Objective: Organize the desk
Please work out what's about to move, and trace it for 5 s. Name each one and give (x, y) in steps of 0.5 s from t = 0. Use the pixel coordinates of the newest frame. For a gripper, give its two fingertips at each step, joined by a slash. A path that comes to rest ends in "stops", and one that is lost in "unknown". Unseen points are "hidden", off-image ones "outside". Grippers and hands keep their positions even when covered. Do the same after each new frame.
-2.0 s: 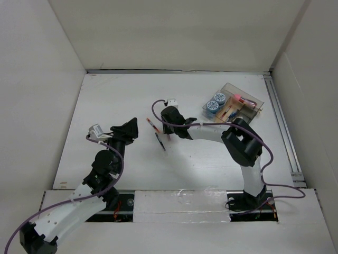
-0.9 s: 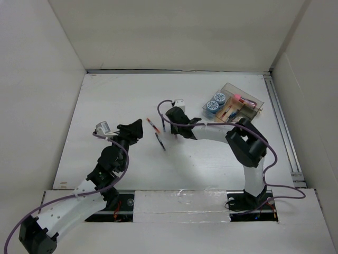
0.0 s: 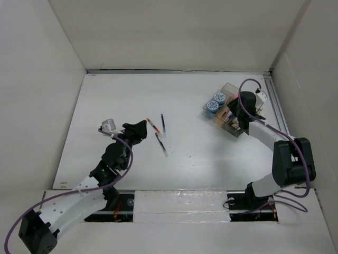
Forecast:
blue pen: (164, 125) (164, 125) (164, 125) hidden (205, 108) (228, 110) (230, 115) stops
robot's left gripper: (135, 124)/(145, 120) (131, 123)/(140, 119) (128, 124)/(136, 120) (129, 125)/(137, 120) (137, 122)/(147, 119) (139, 122)/(149, 119) (139, 122)/(149, 119) (126, 124)/(134, 119) stops
robot's right gripper: (231, 102)/(235, 106) (194, 110)/(195, 111) (161, 123)/(167, 123) (170, 125)/(170, 125) (208, 101)/(208, 101) (230, 109)/(230, 109) (229, 106)/(231, 108) (170, 118)/(171, 118) (152, 128)/(157, 127) (159, 128)/(163, 127) (162, 125)/(167, 123)

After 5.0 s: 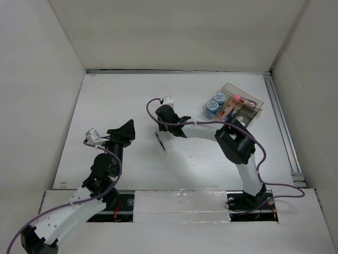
red-orange pen: hidden hidden (197, 99) (227, 109) (225, 111) (224, 112) (223, 113) (223, 113) hidden (223, 113) hidden
black pen: (161, 144) (161, 144) (161, 144) (161, 144) (161, 144) (161, 144) (165, 139) (173, 129) (218, 103) (227, 111) hidden
robot's left gripper: (124, 125)/(131, 119) (125, 125)/(133, 120) (126, 125)/(134, 120) (128, 126)/(136, 121) (129, 126)/(137, 120) (126, 125)/(134, 120) (126, 125)/(133, 120) (126, 125)/(134, 120) (139, 123)/(149, 119) (142, 123)/(153, 120) (143, 123)/(155, 120)
robot's right gripper: (162, 124)/(167, 123) (165, 126)/(165, 126) (192, 106)/(192, 106) (228, 111)/(228, 111) (223, 109)/(227, 114) (164, 129)/(168, 129) (160, 145)/(164, 143) (168, 141)/(168, 141) (220, 103)/(220, 103) (232, 108)/(232, 109) (228, 99)/(233, 108)

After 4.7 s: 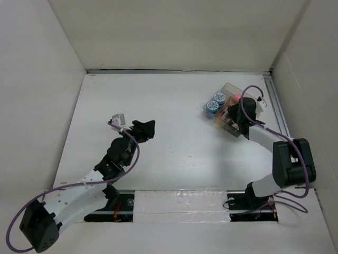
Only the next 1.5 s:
robot's left gripper: (142, 123)/(153, 120) (143, 123)/(156, 120) (137, 120)/(149, 118) (129, 121)/(140, 116)
robot's right gripper: (230, 107)/(233, 111) (215, 92)/(225, 100) (187, 114)/(200, 108) (176, 146)/(186, 136)

